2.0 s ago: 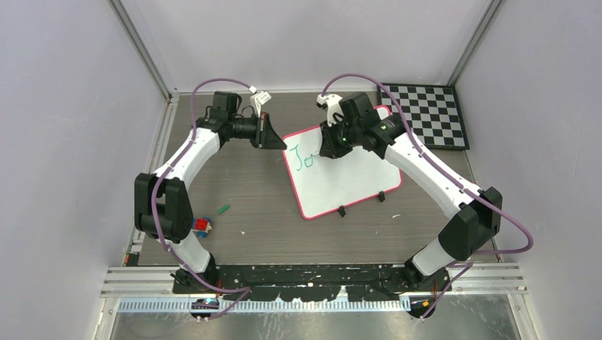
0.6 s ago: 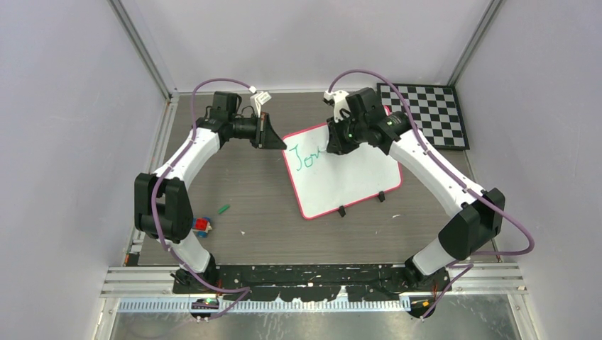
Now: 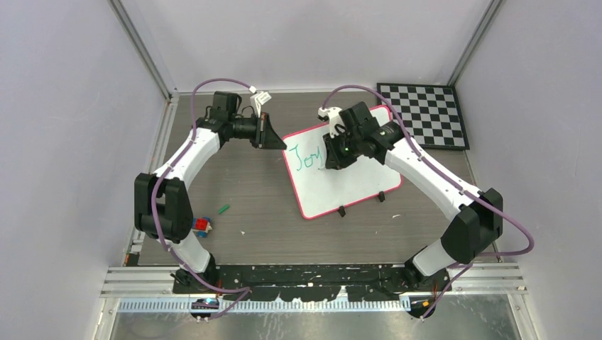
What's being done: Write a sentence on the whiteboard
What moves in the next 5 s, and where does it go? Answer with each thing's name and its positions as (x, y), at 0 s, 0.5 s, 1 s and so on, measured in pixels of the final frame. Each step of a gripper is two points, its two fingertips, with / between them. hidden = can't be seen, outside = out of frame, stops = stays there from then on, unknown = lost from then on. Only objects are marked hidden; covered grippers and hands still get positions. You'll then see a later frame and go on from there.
white marker with green tip: (327, 168) (330, 162) (338, 153) (337, 152) (338, 150) (338, 151) (339, 158) (338, 154) (337, 147) stops
robot's right gripper: (329, 165)/(331, 164) (327, 161)/(329, 160) (343, 149)/(345, 148) (340, 150)/(342, 149) (339, 149)/(341, 148) (340, 149)/(342, 148) (340, 159)/(342, 158) (339, 145)/(341, 144) (337, 146)/(340, 145) (343, 143)/(345, 142) (342, 147)/(345, 146)

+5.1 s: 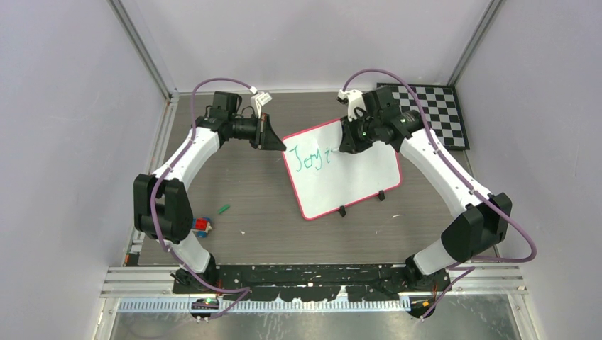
white marker with green tip: (340, 150) (340, 161) (340, 148) (344, 150) (347, 149) (351, 147) stops
robot's right gripper: (342, 149)/(345, 148) (342, 158)/(344, 157) (343, 146)/(345, 145) (346, 145)/(349, 144) (348, 157)/(350, 156) (347, 155)/(349, 154) (354, 145)/(356, 144) (358, 143)/(360, 142) stops

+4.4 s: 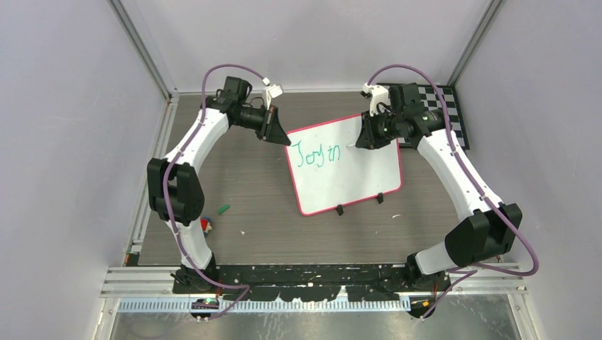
white marker with green tip: (357, 146) (355, 148) (354, 150) (354, 151) (356, 153) (351, 157) (353, 153) (356, 148) (358, 145) stops

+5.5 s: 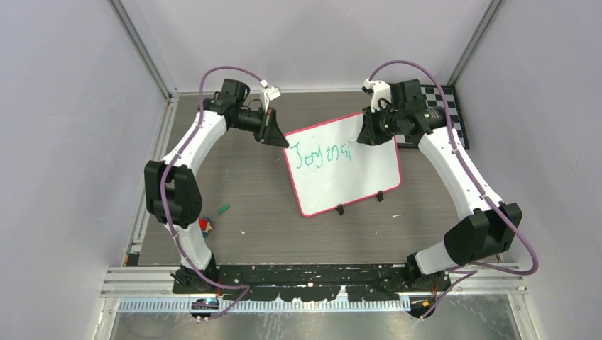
robot's right gripper: (360, 140)/(362, 139) (359, 141)/(361, 140) (358, 142)/(360, 141) (366, 142)/(368, 141) (366, 142)/(368, 141) (364, 143)/(366, 143) (364, 152)/(367, 151) (365, 148)/(367, 147) (366, 144)/(368, 143) (367, 150)/(369, 149) (367, 144)/(370, 143)

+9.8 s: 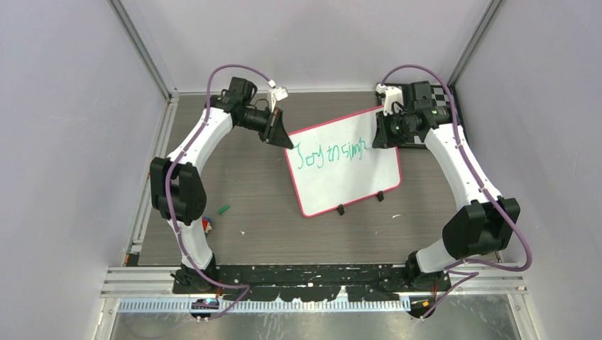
white marker with green tip: (373, 147) (372, 147) (372, 138) (376, 132) (376, 138) (378, 143) (379, 142) (381, 139) (381, 135) (379, 138) (380, 145)
robot's right gripper: (374, 146)/(377, 145) (372, 146)/(375, 145) (375, 135)/(378, 134) (378, 130)/(380, 129) (377, 138)/(379, 137) (379, 144)/(381, 143) (382, 139)/(384, 139) (382, 140)/(384, 139) (384, 132)/(386, 131) (380, 135)/(383, 134) (381, 145)/(383, 144)

